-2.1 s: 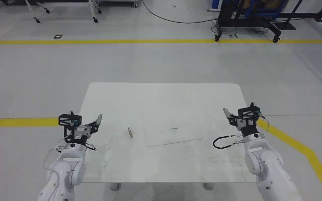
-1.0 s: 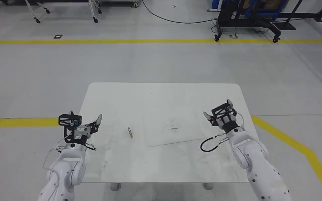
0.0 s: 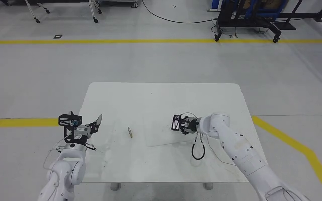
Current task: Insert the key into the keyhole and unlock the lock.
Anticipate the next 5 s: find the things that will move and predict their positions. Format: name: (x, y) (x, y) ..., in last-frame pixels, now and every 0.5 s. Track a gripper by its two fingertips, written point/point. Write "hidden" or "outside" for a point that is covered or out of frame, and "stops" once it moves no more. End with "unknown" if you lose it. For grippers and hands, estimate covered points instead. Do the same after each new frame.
small silver key: (175, 128) (176, 128) (177, 126) (183, 119) (188, 117) (175, 115) (170, 111) (171, 113) (169, 114) (167, 113) (166, 113)
robot's left gripper: (72, 112)/(104, 116) (72, 112)/(104, 116) (72, 112)/(104, 116) (72, 112)/(104, 116) (72, 112)/(104, 116) (129, 118)/(143, 133) (151, 115)/(154, 119) (154, 112)/(159, 118) (163, 114)/(167, 117) (165, 113)/(167, 114) (165, 112)/(166, 113)
robot's right gripper: (176, 128)/(177, 121) (173, 131)/(174, 120) (174, 125)/(174, 124) (176, 116)/(176, 116) (190, 116)/(190, 116) (175, 116)/(175, 116) (171, 108)/(171, 108) (173, 109)/(173, 109) (170, 110)/(170, 110) (166, 110)/(166, 110) (167, 109)/(167, 109)

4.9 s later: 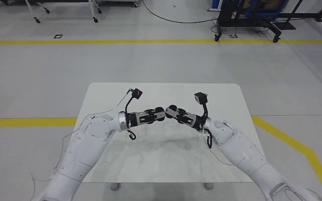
small silver key: (166, 113) (167, 114) (167, 114) (165, 115) (161, 108) (159, 119) (161, 124) (162, 122) (166, 119) stops
robot's left gripper: (166, 113)/(166, 114) (164, 111)/(164, 111) (165, 114)/(166, 116) (166, 116)/(167, 116) (161, 110)/(161, 110) (158, 120)/(158, 121) (161, 126)/(161, 126) (159, 123)/(161, 125) (132, 118)/(136, 126) (117, 129)/(139, 140) (123, 129)/(141, 135)
robot's right gripper: (166, 110)/(166, 110) (168, 110)/(168, 110) (167, 111)/(167, 111) (166, 112)/(166, 112) (169, 115)/(167, 109) (166, 120)/(165, 116) (162, 123)/(162, 121) (161, 126)/(160, 126) (167, 119)/(167, 118) stops

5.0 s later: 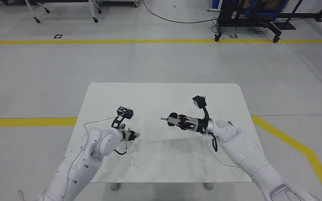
small silver key: (166, 119) (166, 119) (166, 119) (166, 119) (166, 119) (165, 118) (163, 118) (160, 120) (167, 119) (174, 118) (174, 118)
brass padlock: (130, 133) (133, 129) (136, 126) (141, 121) (144, 118) (148, 124) (149, 127) (149, 124) (152, 120) (158, 118) (163, 120)
robot's left gripper: (123, 129)/(141, 135) (130, 130)/(134, 131) (133, 129)/(134, 129) (140, 118)/(140, 118) (141, 115)/(141, 115) (147, 121)/(147, 121) (152, 123)/(152, 123) (154, 120)/(154, 119) (159, 117)/(159, 117) (162, 113)/(162, 113) (166, 118)/(167, 118)
robot's right gripper: (167, 119)/(167, 118) (167, 119)/(167, 118) (167, 119)/(167, 118) (167, 119)/(167, 118) (167, 119)/(167, 118) (167, 116)/(167, 116) (162, 120)/(162, 120) (158, 124)/(158, 124) (171, 118)/(170, 117) (177, 118)/(177, 118) (177, 118)/(177, 118)

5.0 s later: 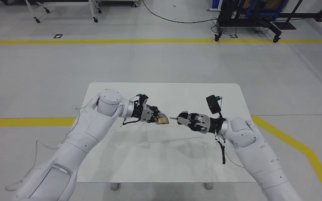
small silver key: (174, 118) (179, 120) (178, 120) (185, 119) (187, 122) (181, 122) (178, 123) stops
brass padlock: (163, 120) (172, 117) (171, 114) (172, 115) (174, 118) stops
robot's left gripper: (166, 118)/(167, 118) (174, 116)/(175, 116) (173, 113)/(173, 112) (173, 113)/(174, 112) (176, 116)/(177, 116) (176, 117)/(176, 117) (176, 118)/(176, 118) stops
robot's right gripper: (177, 118)/(177, 118) (180, 120)/(180, 120) (179, 119)/(179, 119) (191, 119)/(191, 118) (187, 125)/(187, 125) (180, 124)/(180, 124) (178, 124)/(178, 124) stops

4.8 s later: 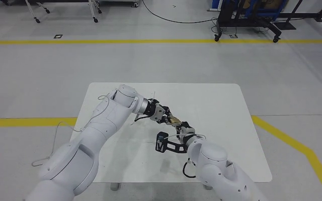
small silver key: (177, 125) (176, 118) (176, 105) (175, 108) (173, 111) (170, 109) (168, 104) (177, 100) (178, 101) (179, 103) (181, 103)
brass padlock: (174, 121) (173, 114) (174, 100) (173, 103) (172, 105) (169, 102) (168, 96) (174, 94) (176, 95) (177, 96) (179, 98)
robot's left gripper: (177, 120)/(177, 120) (178, 115)/(178, 114) (177, 99)/(177, 98) (175, 96)/(175, 96) (176, 102)/(176, 102) (174, 97)/(174, 97) (170, 89)/(170, 89) (179, 90)/(179, 90) (180, 92)/(180, 91) stops
robot's right gripper: (177, 124)/(177, 124) (173, 132)/(180, 111) (170, 140)/(182, 109) (170, 137)/(173, 122) (170, 123)/(170, 123) (172, 117)/(173, 116) (172, 133)/(184, 102) (179, 118)/(193, 97) (184, 107)/(189, 101) (177, 107)/(180, 103) (180, 106)/(183, 102)

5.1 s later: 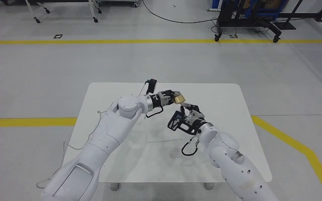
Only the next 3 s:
small silver key: (182, 104) (182, 105) (182, 104) (183, 105) (184, 105) (180, 119) (176, 125)
brass padlock: (179, 98) (180, 99) (180, 98) (181, 99) (181, 100) (176, 114) (172, 121)
robot's left gripper: (181, 94)/(181, 94) (182, 96)/(182, 95) (182, 96)/(182, 95) (183, 94)/(183, 94) (182, 93)/(182, 93) (175, 114)/(176, 114) (172, 115)/(186, 105)
robot's right gripper: (179, 108)/(184, 101) (181, 108)/(185, 102) (181, 103)/(181, 103) (187, 100)/(187, 100) (183, 104)/(194, 93) (195, 110)/(220, 87) (195, 110)/(220, 87)

